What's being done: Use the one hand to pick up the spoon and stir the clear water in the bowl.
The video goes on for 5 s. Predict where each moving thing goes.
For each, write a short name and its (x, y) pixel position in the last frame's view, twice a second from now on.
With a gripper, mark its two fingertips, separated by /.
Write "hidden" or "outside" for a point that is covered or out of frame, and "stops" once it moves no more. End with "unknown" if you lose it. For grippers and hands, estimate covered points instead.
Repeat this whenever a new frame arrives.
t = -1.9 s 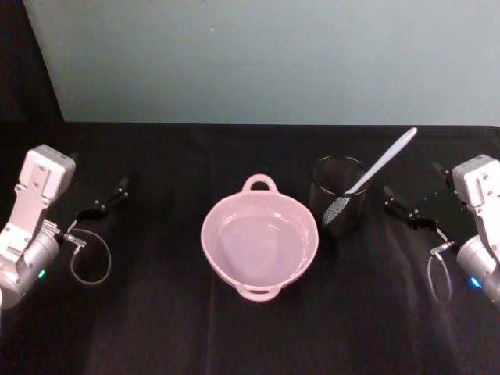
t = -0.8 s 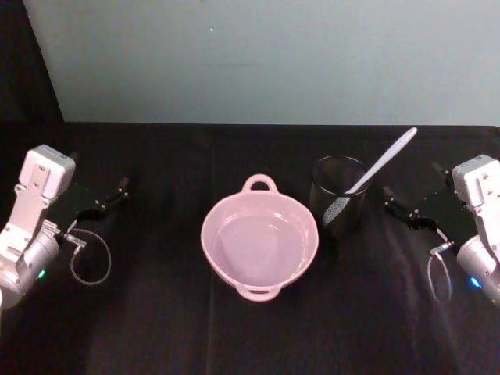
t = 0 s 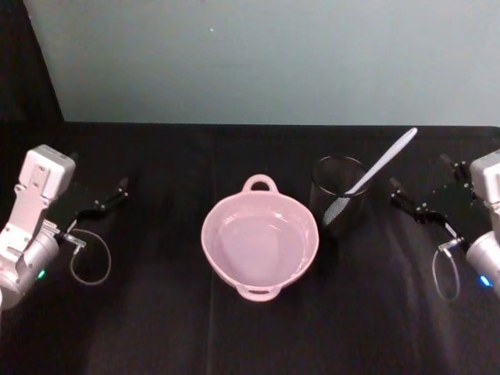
white spatula spoon: (368, 176) (368, 176) (368, 176) (368, 176) (368, 176) (368, 176) (368, 176) (368, 176) (368, 177) (367, 167) (376, 142)
robot's right gripper: (393, 182)/(441, 159) (400, 170)/(448, 157) (389, 146)/(430, 153) (375, 143)/(417, 153) (370, 144)/(414, 155) (370, 141)/(414, 152) (370, 140)/(411, 150) (380, 142)/(402, 148) (389, 145)/(395, 147) (386, 136)/(393, 138) (394, 104)/(401, 104)

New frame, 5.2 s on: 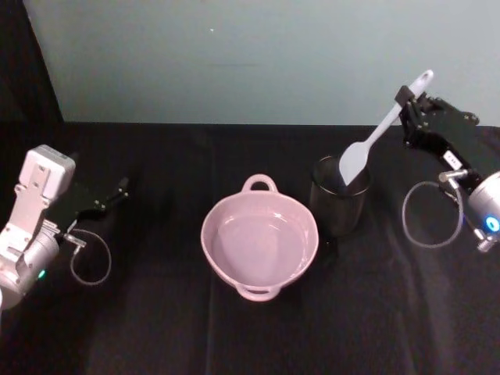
white spatula spoon: (381, 130) (370, 131) (326, 168) (288, 202) (270, 213) (245, 225) (242, 205) (266, 195) (257, 213) (247, 230) (253, 221)
robot's right gripper: (402, 92)/(409, 91) (386, 94)/(393, 89) (327, 145)/(333, 138) (285, 179)/(291, 172) (267, 187)/(272, 181) (241, 204)/(246, 197) (239, 178)/(245, 173) (276, 170)/(282, 165) (280, 202)/(286, 196) (256, 226)/(262, 220) (239, 198)/(245, 192)

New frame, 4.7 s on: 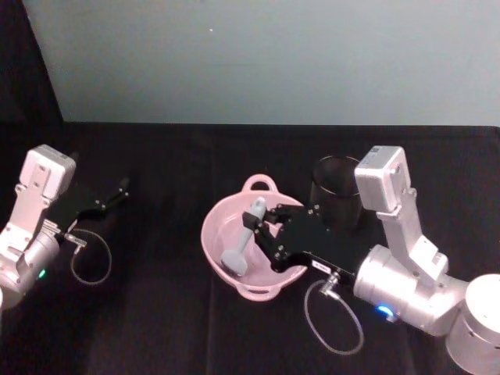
white spatula spoon: (244, 237) (259, 209) (272, 192) (274, 219) (245, 230) (261, 205) (276, 195) (274, 213) (256, 219) (249, 199) (265, 191)
robot's right gripper: (245, 219)/(250, 213) (245, 183)/(251, 178) (275, 166)/(281, 161) (270, 200)/(276, 194) (242, 207)/(247, 201) (244, 176)/(251, 171) (274, 159)/(281, 155) (269, 186)/(276, 181) (243, 192)/(250, 187) (242, 166)/(248, 162) (259, 150)/(266, 146)

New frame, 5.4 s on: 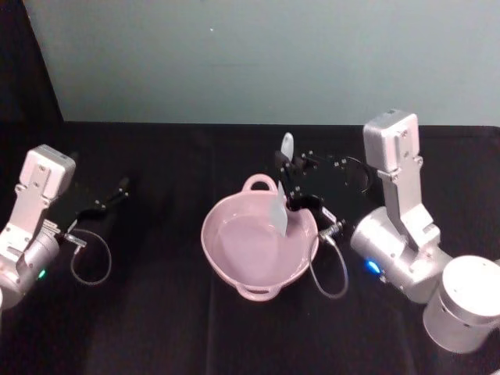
white spatula spoon: (282, 187) (274, 186) (265, 185) (257, 184) (269, 194) (279, 202) (292, 190) (333, 151) (370, 124) (379, 121) (369, 132)
robot's right gripper: (277, 158)/(284, 154) (267, 183)/(273, 179) (239, 184)/(246, 180) (254, 153)/(261, 150) (283, 154)/(290, 151) (276, 170)/(283, 166) (295, 155)/(302, 153) (350, 108)/(358, 108) (402, 75)/(409, 76) (403, 78)/(410, 80) (391, 92)/(397, 94)

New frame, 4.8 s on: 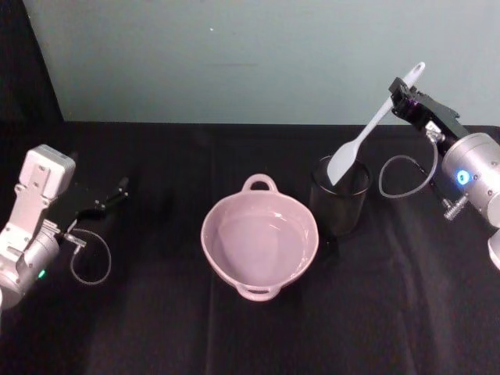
white spatula spoon: (373, 125) (364, 144) (359, 165) (359, 170) (359, 174) stops
robot's right gripper: (395, 86)/(401, 88) (385, 107)/(391, 109) (381, 128)/(387, 130) (380, 137)/(385, 139) (380, 138)/(386, 141) (374, 136)/(390, 142) (365, 132)/(398, 145) (367, 133)/(407, 145) (388, 142)/(433, 149) (446, 156)/(498, 162) (453, 171)/outside

